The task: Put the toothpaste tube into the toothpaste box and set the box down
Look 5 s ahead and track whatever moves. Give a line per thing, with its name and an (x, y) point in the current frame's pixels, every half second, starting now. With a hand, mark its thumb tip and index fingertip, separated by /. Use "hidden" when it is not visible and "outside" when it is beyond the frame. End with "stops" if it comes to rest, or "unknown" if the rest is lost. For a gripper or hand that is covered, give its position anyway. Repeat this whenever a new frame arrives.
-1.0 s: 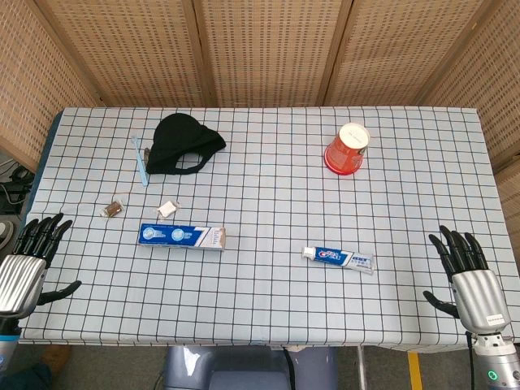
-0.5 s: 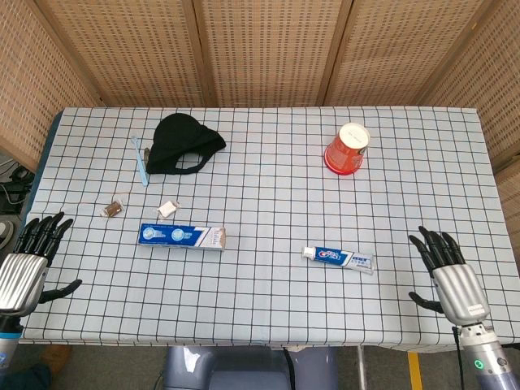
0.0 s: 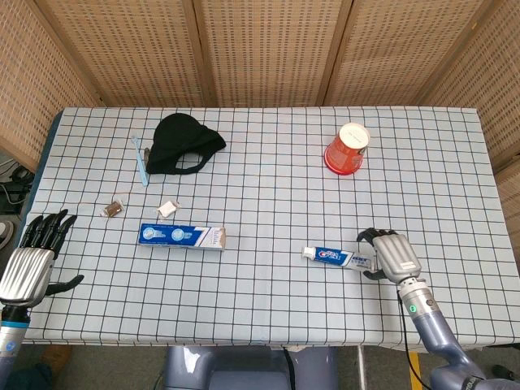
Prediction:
blue and white toothpaste tube: (338, 258) (338, 259) (338, 259) (338, 259) (343, 253) (356, 249) (360, 248) (362, 248) (368, 238) (374, 223) (369, 213)
blue and white toothpaste box: (182, 237) (182, 237) (182, 237) (182, 237) (182, 237) (182, 237) (182, 237) (184, 238) (196, 232) (217, 223) (238, 220)
left hand: (83, 276)/(76, 216) (84, 276)/(77, 216) (83, 275)/(77, 215) (84, 274)/(78, 214) (98, 268)/(99, 210) (146, 254)/(163, 204) (167, 251)/(182, 216) (173, 249)/(179, 224) (185, 245)/(187, 220) (206, 239)/(205, 212) (227, 236)/(226, 208)
right hand: (364, 273)/(357, 239) (343, 273)/(338, 243) (338, 272)/(335, 248) (337, 268)/(335, 248) (342, 262)/(340, 244) (356, 258)/(353, 240) (360, 257)/(356, 239) (361, 257)/(358, 239) (369, 248)/(364, 228) (375, 234)/(366, 210) (368, 225)/(353, 198)

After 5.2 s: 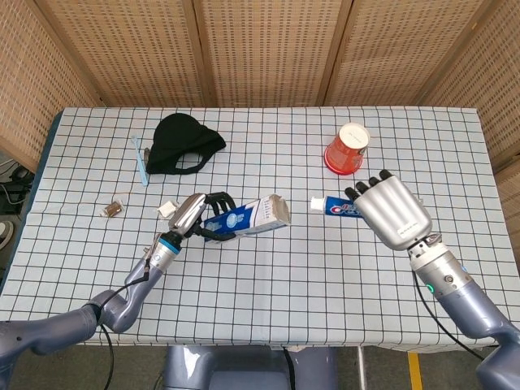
blue and white toothpaste tube: (366, 209) (346, 216) (338, 219) (331, 224) (310, 227) hidden hidden hidden hidden hidden hidden
blue and white toothpaste box: (246, 219) (251, 223) (258, 228) (269, 234) (279, 234) (283, 237) (265, 228) (235, 223) (211, 231) (209, 238) (210, 238)
left hand: (235, 235)/(235, 207) (240, 239)/(240, 212) (245, 243)/(246, 215) (256, 248)/(258, 221) (268, 251)/(269, 222) (272, 250)/(273, 222) (253, 241)/(254, 213) (225, 235)/(225, 209) (204, 241)/(205, 218) (202, 246)/(203, 209) (200, 244)/(201, 186)
right hand: (366, 221)/(349, 193) (345, 228)/(327, 201) (334, 232)/(317, 207) (323, 236)/(305, 217) (299, 240)/(282, 205) (307, 230)/(282, 173) (389, 199)/(368, 140) (444, 199)/(434, 141) (439, 236)/(435, 179) (438, 245)/(435, 189) (441, 247)/(441, 190)

